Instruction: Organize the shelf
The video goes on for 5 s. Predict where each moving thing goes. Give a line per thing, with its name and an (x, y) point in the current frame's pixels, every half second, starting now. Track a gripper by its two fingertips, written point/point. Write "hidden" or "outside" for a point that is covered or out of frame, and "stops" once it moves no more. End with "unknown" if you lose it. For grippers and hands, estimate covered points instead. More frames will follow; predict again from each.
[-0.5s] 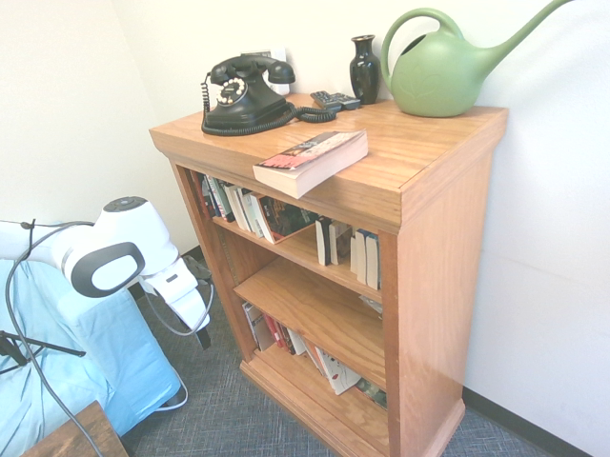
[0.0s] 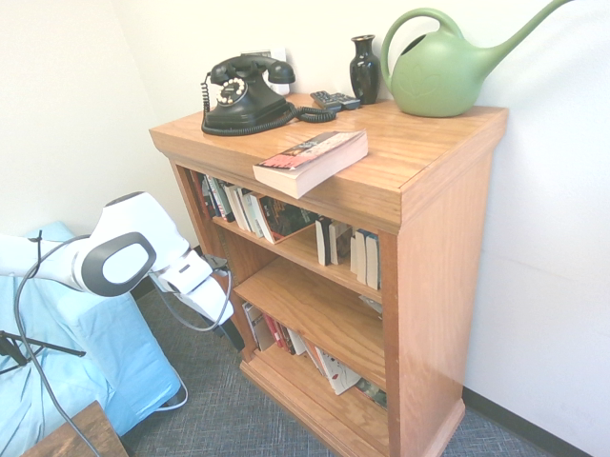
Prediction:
thick paperback with red and black cover: (312, 162) (312, 162) (312, 162) (312, 162) (312, 162) (312, 162) (312, 162) (313, 163) (309, 158) (264, 172) (245, 223)
gripper: (244, 345)/(226, 333) (305, 296)/(290, 309) (292, 177)/(299, 219) (282, 158)/(292, 202) (281, 155)/(289, 199) (277, 150)/(285, 192) (275, 149)/(282, 186) (280, 163)/(282, 178) (278, 161)/(279, 168) (228, 167)/(229, 173) (212, 239)/(210, 242)

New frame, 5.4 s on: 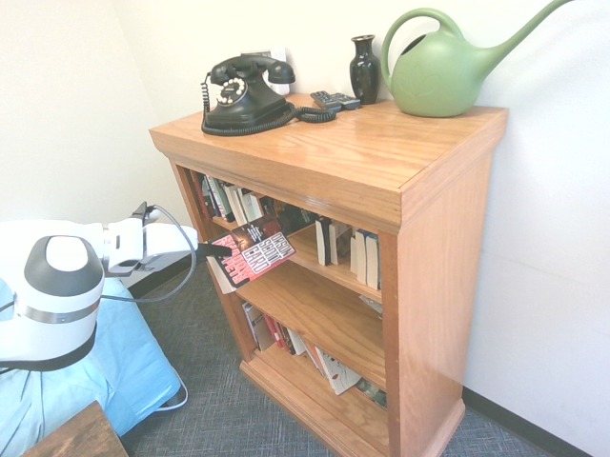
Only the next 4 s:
thick paperback with red and black cover: (250, 252) (266, 248) (272, 238) (269, 246) (274, 239) (282, 233) (288, 230) stops
gripper: (226, 253)/(223, 255) (246, 245)/(242, 246) (254, 236)/(250, 236) (244, 247)/(240, 247) (254, 240)/(249, 239) (265, 228)/(261, 227) (274, 229)/(269, 228) (276, 230)/(268, 228) (271, 235)/(250, 231)

